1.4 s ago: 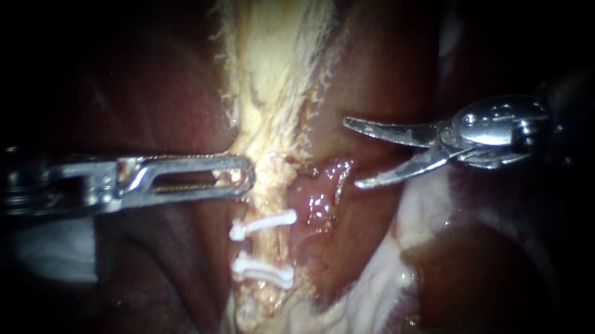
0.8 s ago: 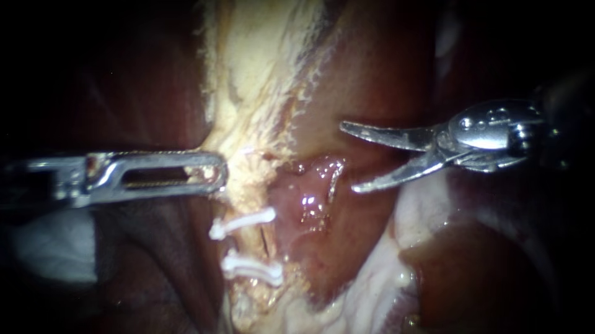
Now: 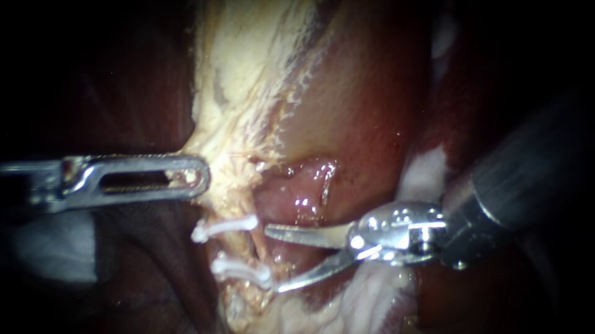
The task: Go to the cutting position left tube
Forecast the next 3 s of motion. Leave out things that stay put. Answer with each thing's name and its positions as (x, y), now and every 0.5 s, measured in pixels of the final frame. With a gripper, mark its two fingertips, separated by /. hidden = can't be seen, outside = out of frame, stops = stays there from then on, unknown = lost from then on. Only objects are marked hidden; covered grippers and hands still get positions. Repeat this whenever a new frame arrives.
right gripper: (265, 229)/(276, 289) (244, 250)/(258, 302) (244, 241)/(255, 292) (237, 239)/(239, 287) (223, 241)/(223, 288) (201, 250)/(208, 299) (183, 258)/(195, 307)

